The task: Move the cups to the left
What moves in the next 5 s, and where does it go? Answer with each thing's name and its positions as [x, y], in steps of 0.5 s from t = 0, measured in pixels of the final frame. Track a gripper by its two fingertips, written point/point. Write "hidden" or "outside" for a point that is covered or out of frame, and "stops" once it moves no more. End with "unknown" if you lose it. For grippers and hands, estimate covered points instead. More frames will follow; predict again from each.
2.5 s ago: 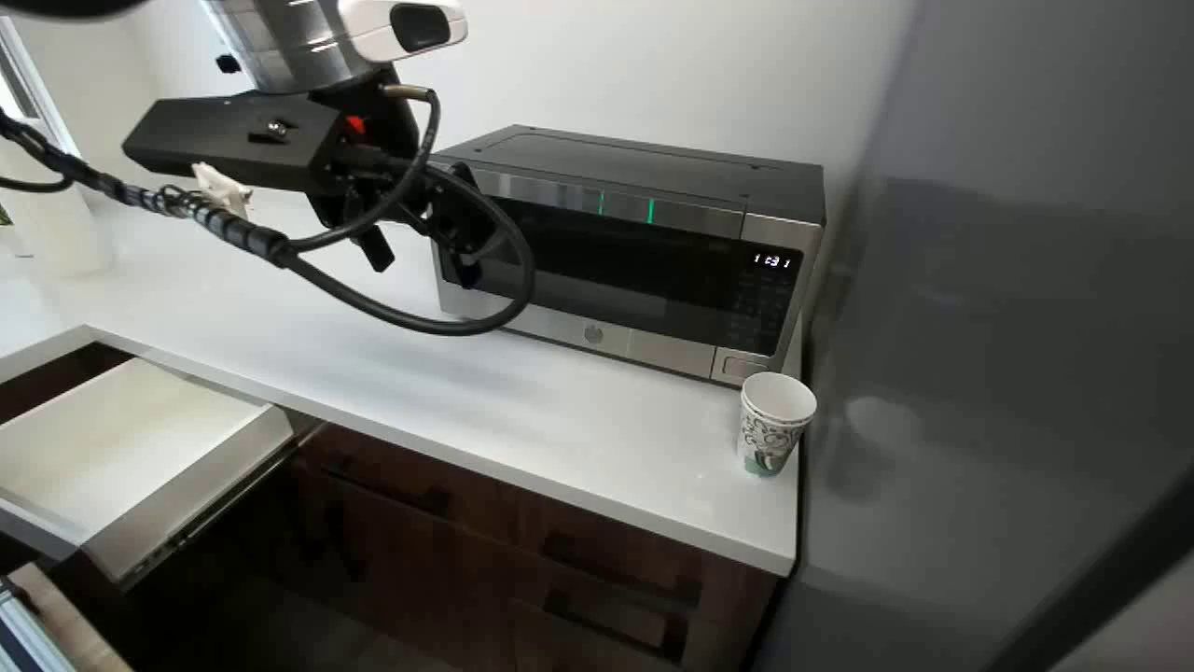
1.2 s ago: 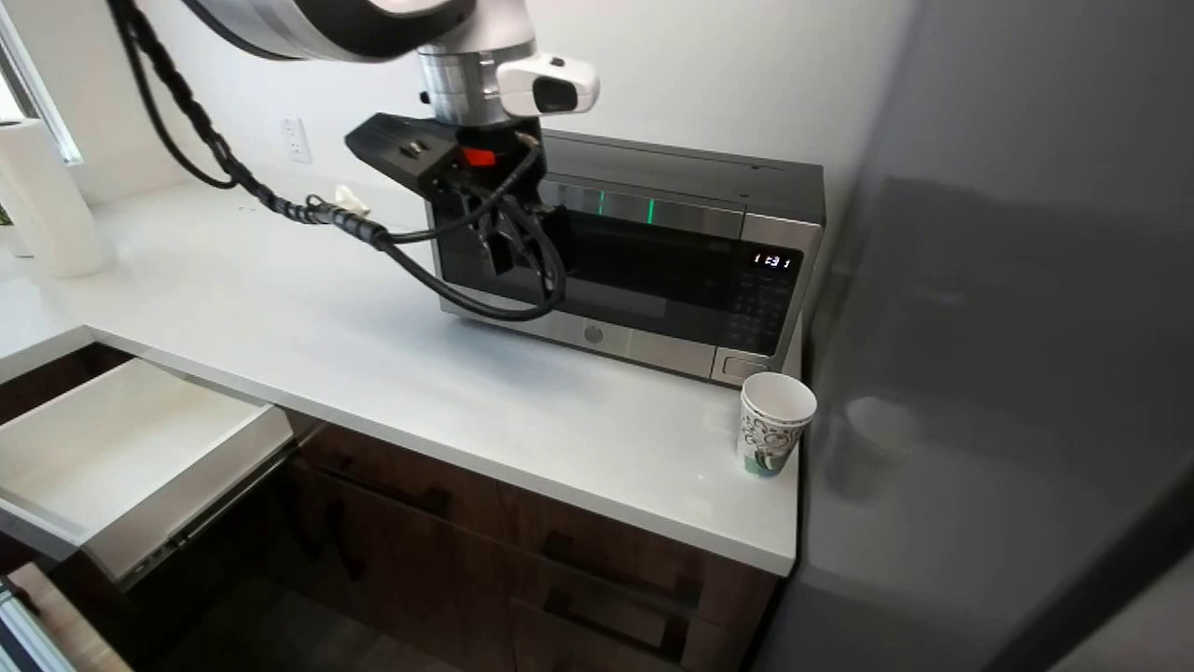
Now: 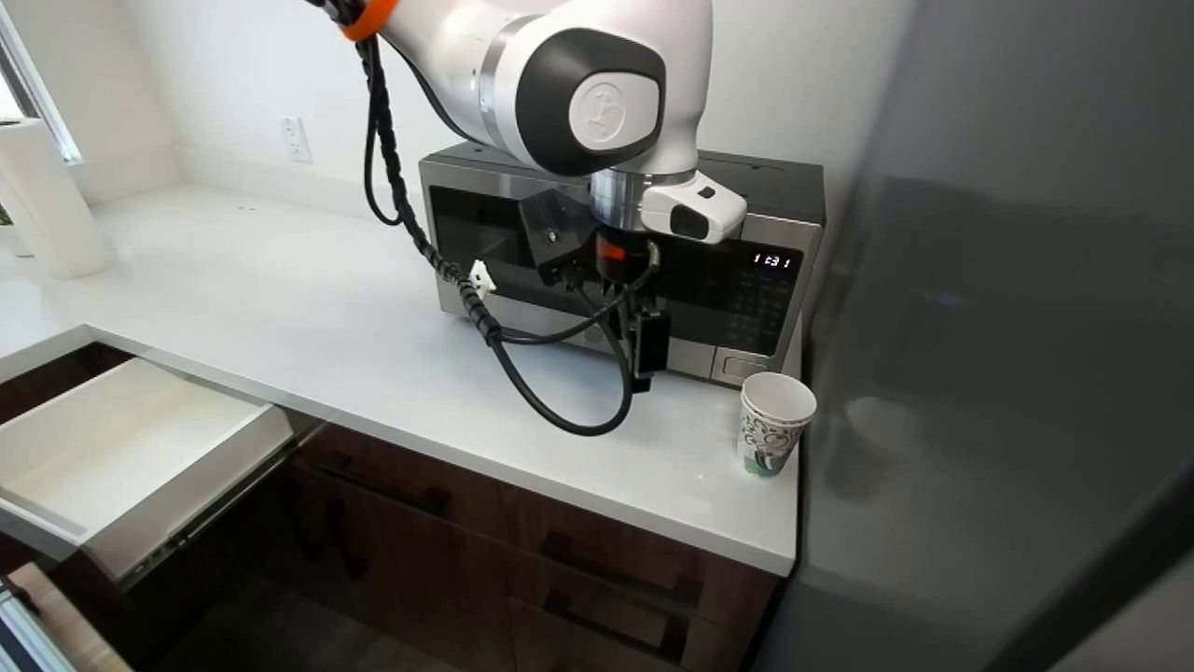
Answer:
stacked patterned paper cups: [774, 422] [774, 422] [774, 422] [774, 422] [774, 422] [774, 422] [741, 416] [691, 408] [640, 400] [526, 358] [404, 326]
gripper: [642, 390]/[620, 343] [668, 378]/[668, 331] [706, 392]/[728, 348] [725, 404]/[758, 363] [732, 419]/[765, 381] [741, 425]/[765, 398] [752, 424]/[760, 413] [727, 412]/[727, 409] [658, 419]/[658, 416] [537, 360]/[536, 357] [420, 315]/[418, 314]

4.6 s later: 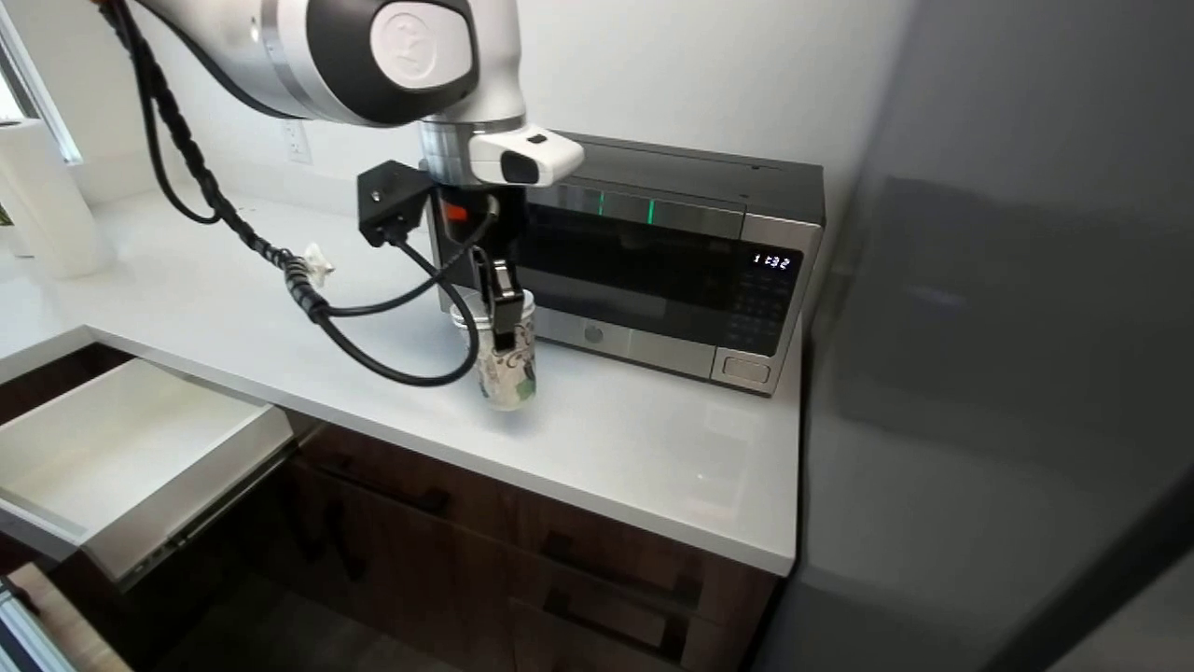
stacked patterned paper cups: [498, 347] [381, 321] [351, 308] [328, 296] [305, 285] [286, 277] [266, 269] [255, 267] [246, 267] [249, 273] [256, 273]
gripper: [510, 349]/[509, 347] [398, 311]/[396, 310] [328, 288]/[326, 288] [332, 290]/[330, 289] [324, 267]/[321, 267] [293, 249]/[290, 250] [287, 248]/[284, 248] [273, 254]/[270, 254] [267, 254]/[264, 254] [274, 261]/[272, 261] [288, 262]/[281, 262]

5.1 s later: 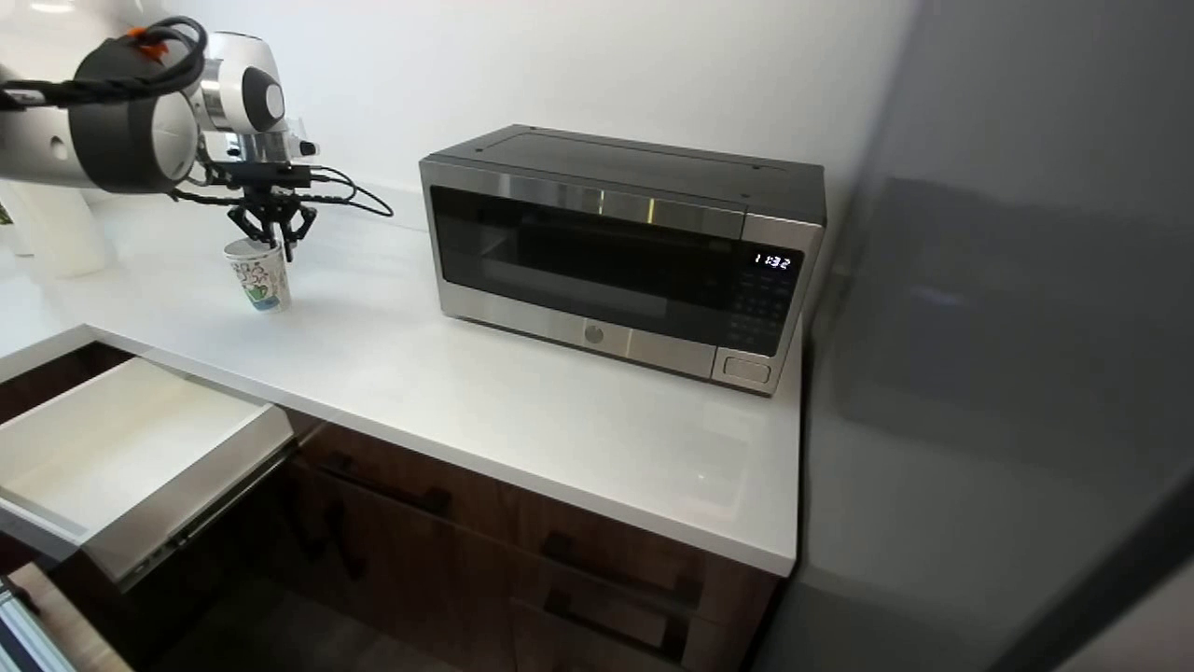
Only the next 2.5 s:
gripper: [291, 262]/[281, 262] [307, 250]/[265, 254] [290, 212]/[230, 212] [322, 184]/[266, 180] [333, 169]/[279, 170] [341, 163]/[290, 164]

